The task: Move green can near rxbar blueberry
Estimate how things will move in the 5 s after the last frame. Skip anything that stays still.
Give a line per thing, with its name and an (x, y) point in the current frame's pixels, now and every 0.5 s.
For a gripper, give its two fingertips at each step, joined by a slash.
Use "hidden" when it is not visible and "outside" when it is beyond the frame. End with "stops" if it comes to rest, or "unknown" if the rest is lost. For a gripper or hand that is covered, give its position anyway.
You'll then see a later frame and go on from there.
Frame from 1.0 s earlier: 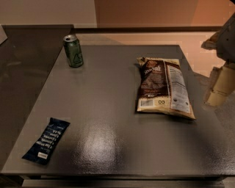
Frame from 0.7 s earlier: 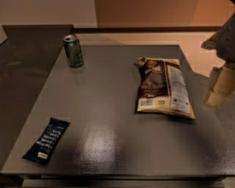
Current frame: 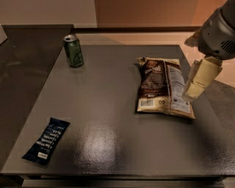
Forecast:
green soda can: (73, 51) (73, 51) (73, 51) (73, 51) (73, 51) (73, 51) (73, 51) (73, 51) (73, 51) (75, 51) (79, 51)
robot gripper: (186, 98)/(186, 43) (161, 92)/(165, 41) (134, 84)/(144, 38) (113, 76)/(128, 35) (95, 68)/(112, 32) (80, 62)/(98, 31) (67, 60)/(84, 31) (60, 57)/(76, 31) (58, 54)/(72, 32) (64, 49)/(69, 39) (68, 49)/(73, 39)

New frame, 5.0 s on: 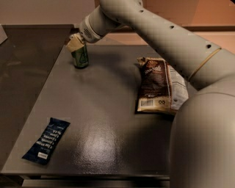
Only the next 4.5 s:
green soda can: (79, 51) (84, 55) (92, 61) (91, 75) (85, 86) (77, 95) (71, 100) (68, 104) (67, 104) (67, 102)
robot gripper: (68, 49)/(73, 39) (75, 53)/(78, 41) (83, 62)/(85, 47) (83, 77)/(82, 60) (79, 90)/(76, 70) (71, 101)/(67, 77) (65, 107)/(60, 82) (62, 111)/(56, 86) (60, 111)/(55, 87) (60, 109)/(55, 85)

